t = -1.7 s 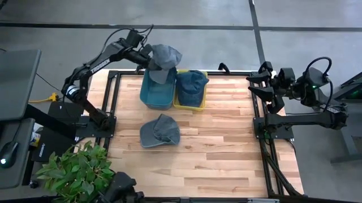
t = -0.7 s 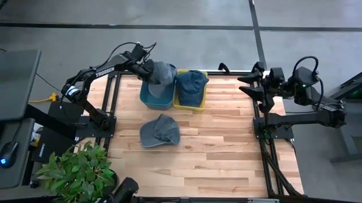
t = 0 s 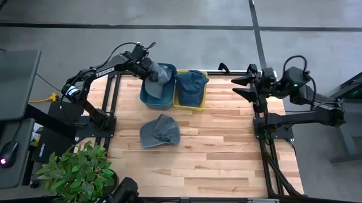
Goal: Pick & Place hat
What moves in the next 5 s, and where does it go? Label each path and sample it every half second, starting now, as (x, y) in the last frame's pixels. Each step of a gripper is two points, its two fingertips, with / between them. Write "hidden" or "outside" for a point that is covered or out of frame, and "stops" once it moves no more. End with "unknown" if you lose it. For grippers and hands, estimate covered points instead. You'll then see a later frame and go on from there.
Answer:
robot's left gripper: (153, 79)/(158, 80) (149, 70)/(155, 71) (145, 67)/(151, 69) (146, 67)/(151, 68) (147, 61)/(152, 62) (152, 67)/(153, 67) (152, 72)/(152, 72) (147, 73)/(147, 73) (150, 79)/(150, 79) (154, 81)/(154, 81) (159, 81)/(159, 81)
robot's right gripper: (233, 89)/(232, 82) (217, 95)/(217, 88) (212, 97)/(212, 90) (212, 97)/(211, 91) stops

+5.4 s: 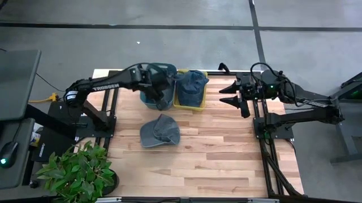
gray baseball cap: (160, 132) (160, 132) (160, 132) (160, 132) (160, 132) (160, 132) (161, 131) (172, 130) (185, 129) (198, 124) (208, 109)
robot's left gripper: (161, 97)/(161, 97) (160, 122)/(160, 122) (163, 132)/(165, 141) (161, 135)/(160, 147) (163, 134)/(162, 146) (168, 133)/(166, 145) (166, 141)/(166, 144) (165, 143)/(165, 143) (178, 138)/(178, 138) (197, 128)/(196, 128) (205, 108)/(205, 108)
robot's right gripper: (220, 100)/(219, 93) (227, 104)/(226, 96) (228, 104)/(227, 97) (228, 106)/(227, 99) (229, 107)/(227, 100) (229, 108)/(227, 101) (229, 108)/(228, 101) (229, 108)/(228, 101) (231, 108)/(230, 100) (242, 106)/(241, 99) (240, 110)/(238, 102)

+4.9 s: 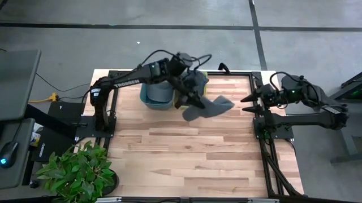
gray baseball cap: (208, 109) (209, 110) (210, 109) (211, 109) (211, 112) (216, 111) (227, 103) (230, 95) (231, 92) (231, 90) (231, 89)
robot's left gripper: (205, 109)/(205, 109) (205, 108)/(205, 108) (206, 107)/(206, 107) (208, 106)/(207, 106) (209, 103)/(208, 105) (202, 95)/(201, 99) (196, 86)/(196, 90) (206, 90)/(207, 92) (209, 88)/(210, 88) stops
robot's right gripper: (242, 110)/(240, 103) (231, 113)/(228, 106) (230, 121)/(225, 115) (227, 122)/(224, 117) (225, 119)/(225, 119) (223, 115)/(223, 115) (228, 102)/(228, 102) (232, 95)/(232, 95) (234, 91)/(234, 91) (235, 87)/(235, 87) (234, 81)/(234, 81)

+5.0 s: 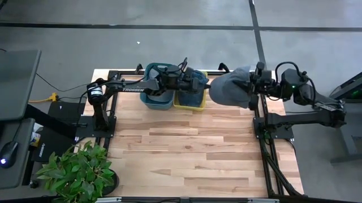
gray baseball cap: (231, 89) (229, 87) (226, 84) (219, 80) (218, 78) (218, 77) (218, 74) (217, 67) (204, 53) (178, 53) (162, 66)
robot's left gripper: (210, 87)/(211, 87) (211, 85)/(212, 84) (212, 83)/(212, 82) (212, 84)/(212, 83) (212, 83)/(212, 83) (212, 81)/(212, 81) (212, 80)/(212, 80) (211, 73)/(211, 73) (203, 59)/(203, 59) (173, 55)/(173, 55) (159, 69)/(159, 69)
robot's right gripper: (234, 81)/(234, 81) (228, 76)/(228, 76) (227, 76)/(227, 76) (225, 70)/(225, 70) (225, 70)/(225, 70) (226, 71)/(227, 68) (229, 77)/(231, 69) (243, 77)/(246, 70) (247, 82)/(250, 76) stops

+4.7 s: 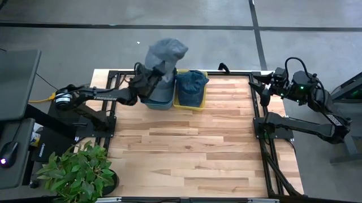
gray baseball cap: (165, 58) (159, 71) (157, 79) (159, 83) (159, 86) (159, 87) stops
robot's left gripper: (165, 60)/(165, 60) (156, 74)/(156, 74) (156, 79)/(156, 79) (158, 81)/(158, 81) (161, 84)/(161, 83) (160, 84)/(161, 81) (162, 84)/(163, 79) (164, 84)/(164, 79) (163, 84)/(164, 79) (164, 84)/(165, 78) (156, 91)/(159, 84)
robot's right gripper: (247, 83)/(251, 77) (248, 83)/(252, 77) (248, 83)/(252, 77) (248, 83)/(252, 77) (248, 84)/(252, 78) (248, 85)/(252, 79) (248, 85)/(252, 79) (248, 85)/(252, 79) (248, 85)/(252, 79) (248, 87)/(252, 81) (221, 87)/(223, 79)

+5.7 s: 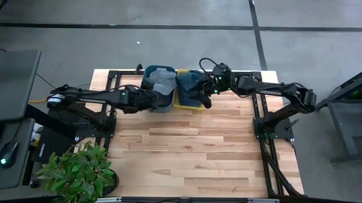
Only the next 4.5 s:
robot's left gripper: (148, 91)/(151, 84) (143, 88)/(145, 82) (151, 86)/(155, 80) (158, 93)/(163, 89) (158, 88)/(164, 90) (160, 88)/(163, 95) (157, 91)/(159, 99) stops
robot's right gripper: (188, 97)/(188, 91) (188, 98)/(188, 92) (192, 96)/(193, 90) (187, 96)/(187, 95) (180, 92)/(180, 92) (177, 89)/(177, 89) (168, 82)/(168, 82) (165, 86)/(165, 86) (166, 83)/(166, 83) (172, 82)/(172, 82)

